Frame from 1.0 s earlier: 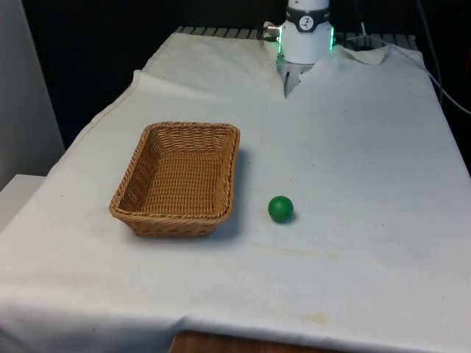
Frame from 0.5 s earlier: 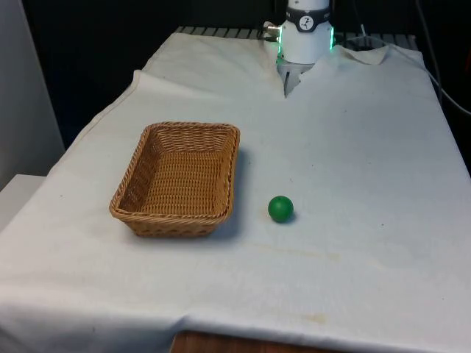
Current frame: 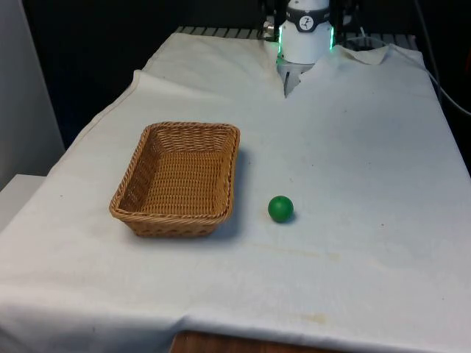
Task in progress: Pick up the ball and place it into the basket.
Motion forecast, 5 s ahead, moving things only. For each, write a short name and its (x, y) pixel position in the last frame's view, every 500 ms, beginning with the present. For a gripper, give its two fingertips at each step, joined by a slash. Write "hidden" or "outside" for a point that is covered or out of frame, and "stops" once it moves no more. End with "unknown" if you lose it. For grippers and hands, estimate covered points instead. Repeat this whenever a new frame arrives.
green ball: (280, 209) (280, 209) (280, 209) (280, 209) (280, 209) (280, 209) (281, 206) (284, 199) (287, 191) (289, 172) (286, 143)
black two-finger gripper: (277, 37)/(339, 39) (260, 86)/(320, 87) (250, 132)/(311, 133) (251, 166)/(310, 168) (254, 183)/(312, 185) (257, 201)/(313, 201) (261, 209)/(313, 209) (266, 204)/(309, 204) (270, 199)/(305, 199) (274, 182)/(305, 182) (270, 154)/(303, 152)

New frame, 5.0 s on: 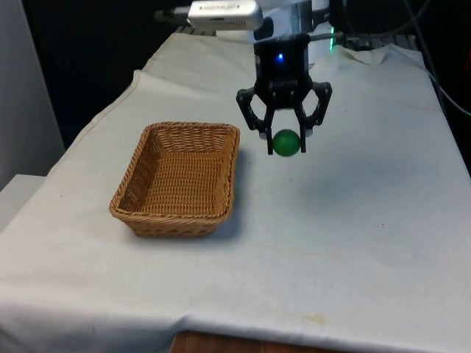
green ball: (286, 143) (263, 126) (235, 133) (207, 143) (191, 160) (186, 172) (194, 174) (194, 174) (210, 175) stops
black two-finger gripper: (270, 154)/(303, 152) (247, 137)/(280, 135) (220, 142)/(251, 142) (192, 151)/(222, 153) (177, 166)/(205, 170) (172, 177)/(199, 182) (161, 169)/(210, 179) (152, 156)/(202, 165) (161, 132)/(214, 141) (188, 121)/(244, 130) (219, 114)/(278, 121)

